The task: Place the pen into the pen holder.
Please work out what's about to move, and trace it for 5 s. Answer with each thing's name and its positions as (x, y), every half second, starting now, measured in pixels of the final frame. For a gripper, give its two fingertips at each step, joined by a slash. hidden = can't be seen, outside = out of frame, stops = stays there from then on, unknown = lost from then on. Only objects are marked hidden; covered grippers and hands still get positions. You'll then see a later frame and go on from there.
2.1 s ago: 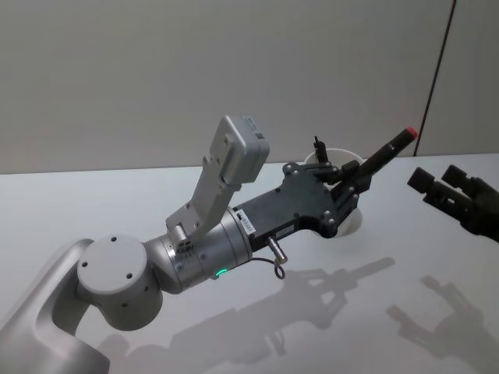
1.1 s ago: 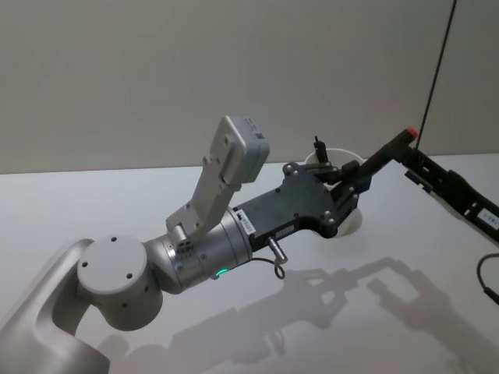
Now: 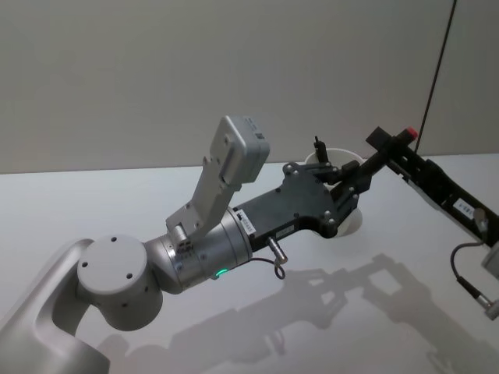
black marker pen with red ends: (365, 171) (365, 171) (365, 171) (365, 171) (365, 171) (365, 171) (367, 173) (367, 174) (369, 173) (375, 163) (386, 137)
robot's left gripper: (357, 171)/(365, 180) (357, 171)/(365, 180) (357, 171)/(365, 180) (357, 171)/(365, 180) (357, 171)/(365, 180) (357, 171)/(365, 180) (357, 171)/(365, 180) (356, 168)/(368, 181) (349, 157)/(380, 192) (343, 152)/(384, 199) (343, 152)/(384, 199)
robot's right gripper: (374, 133)/(394, 155) (370, 135)/(392, 156) (363, 136)/(385, 157) (357, 136)/(380, 156) (356, 136)/(376, 155) (360, 140)/(371, 150) (364, 144)/(369, 148) (365, 144)/(370, 149) (365, 144)/(369, 149) (376, 134)/(382, 139) (401, 102)/(408, 104)

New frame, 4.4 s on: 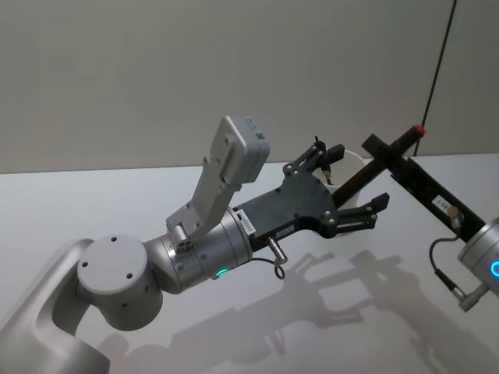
black marker pen with red ends: (373, 168) (384, 142) (395, 116) (380, 115) (367, 121) (363, 128) (356, 154) (345, 188) (342, 195) stops
robot's right gripper: (371, 139)/(376, 143) (397, 110)/(403, 113) (399, 81)/(407, 81) (376, 82)/(384, 80) (357, 94)/(366, 91) (355, 101)/(365, 98) (345, 117)/(355, 112) (330, 124)/(358, 112) (321, 130)/(366, 111) (333, 116)/(380, 99) (359, 101)/(407, 88)

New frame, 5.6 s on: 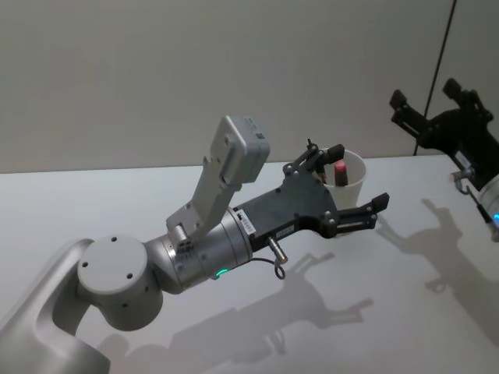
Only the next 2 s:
robot's left gripper: (343, 152)/(384, 199) (317, 146)/(360, 188) (275, 139)/(321, 174) (233, 134)/(281, 162) (207, 132)/(257, 157)
robot's right gripper: (395, 95)/(447, 82) (389, 123)/(441, 108) (384, 167)/(437, 151) (384, 173)/(437, 156) (384, 173)/(437, 156)

